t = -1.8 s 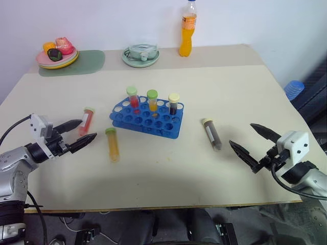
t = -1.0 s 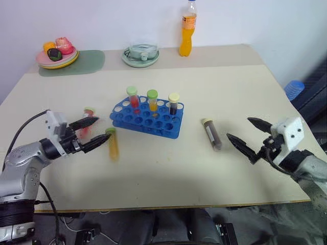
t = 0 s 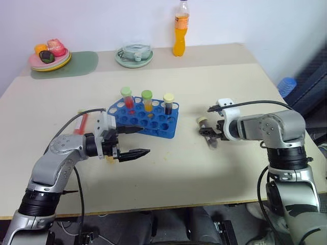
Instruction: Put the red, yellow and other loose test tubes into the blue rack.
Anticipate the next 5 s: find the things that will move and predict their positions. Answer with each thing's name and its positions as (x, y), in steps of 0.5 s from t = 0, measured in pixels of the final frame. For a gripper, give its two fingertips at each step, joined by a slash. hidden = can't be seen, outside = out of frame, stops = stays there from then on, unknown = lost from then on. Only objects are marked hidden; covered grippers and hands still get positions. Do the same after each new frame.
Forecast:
dark test tube with cream cap: (207, 133) (209, 131) (176, 113) (155, 106) (156, 113) (158, 116) (161, 120) (162, 122) (163, 122) (166, 121) (169, 121)
left gripper: (144, 128)/(150, 150) (144, 129)/(151, 150) (125, 118)/(136, 135) (110, 109)/(124, 123) (106, 104)/(121, 116) (104, 101)/(121, 113) (104, 102)/(120, 112) (94, 123)/(113, 125) (91, 136)/(110, 134) (97, 135)/(112, 134) (104, 134)/(114, 134)
right gripper: (203, 130)/(199, 132) (211, 126)/(202, 129) (178, 104)/(167, 110) (158, 96)/(146, 102) (158, 104)/(147, 108) (161, 107)/(150, 111) (164, 108)/(152, 119) (187, 121)/(177, 141) (201, 131)/(193, 155) (198, 131)/(193, 157) (196, 131)/(192, 159)

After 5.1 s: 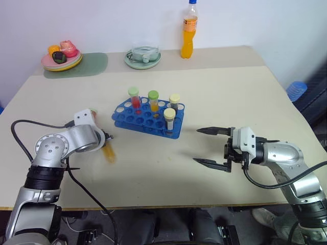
yellow test tube with green cap: (106, 146) (116, 126) (125, 105) (145, 103) (151, 109) (151, 111) (151, 112) (151, 112) (149, 116) stops
left gripper: (101, 138)/(112, 137) (110, 113)/(123, 114) (120, 89)/(134, 92) (140, 88)/(154, 92) (147, 96)/(160, 101) (148, 99)/(161, 103) (147, 100)/(160, 104) (146, 101)/(159, 104) (146, 101)/(164, 113) (114, 92)/(134, 97) (85, 95)/(98, 96)
right gripper: (196, 130)/(193, 158) (196, 127)/(192, 155) (196, 123)/(191, 151) (203, 122)/(196, 149) (208, 123)/(200, 149) (212, 124)/(202, 150) (215, 126)/(204, 152) (219, 127)/(206, 153) (217, 126)/(205, 152) (214, 126)/(203, 151) (209, 126)/(199, 152)

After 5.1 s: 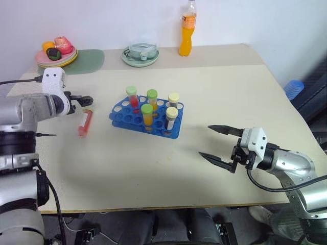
red test tube with pale green cap: (85, 122) (84, 122) (89, 123) (84, 73) (121, 92) (129, 104) (130, 106) (128, 109) (126, 114) stops
left gripper: (82, 97)/(93, 100) (83, 110)/(99, 115) (85, 117)/(96, 118) (78, 64)/(91, 66) (115, 82)/(129, 85) (125, 97)/(136, 101) (126, 98)/(137, 102) (122, 102)/(137, 106) (120, 104)/(142, 112) (118, 108)/(141, 117) (118, 113)/(136, 125)
right gripper: (207, 127)/(198, 152) (208, 128)/(198, 153) (208, 130)/(198, 155) (207, 129)/(198, 154) (216, 132)/(205, 156) (218, 130)/(205, 153) (218, 129)/(205, 152) (218, 128)/(206, 152) (219, 129)/(206, 153) (218, 128)/(205, 152) (214, 124)/(202, 148)

